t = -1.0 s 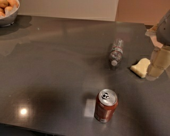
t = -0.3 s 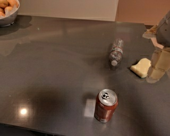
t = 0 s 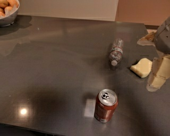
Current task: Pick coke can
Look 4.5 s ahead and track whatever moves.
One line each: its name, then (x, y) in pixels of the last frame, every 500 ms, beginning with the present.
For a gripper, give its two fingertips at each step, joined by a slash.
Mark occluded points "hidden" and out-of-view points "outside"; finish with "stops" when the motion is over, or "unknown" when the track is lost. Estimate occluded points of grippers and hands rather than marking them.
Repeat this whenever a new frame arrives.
red coke can: (106, 106) (106, 106) (106, 106) (106, 106) (106, 106) (106, 106) (105, 105) (107, 96) (110, 85) (111, 72)
robot gripper: (138, 42)/(151, 90) (128, 54)/(146, 105) (119, 63)/(140, 118) (111, 72)/(133, 129) (106, 78)/(125, 132) (102, 82)/(117, 131) (99, 91)/(105, 117) (101, 81)/(106, 106) (104, 69)/(109, 95) (104, 54)/(110, 83)

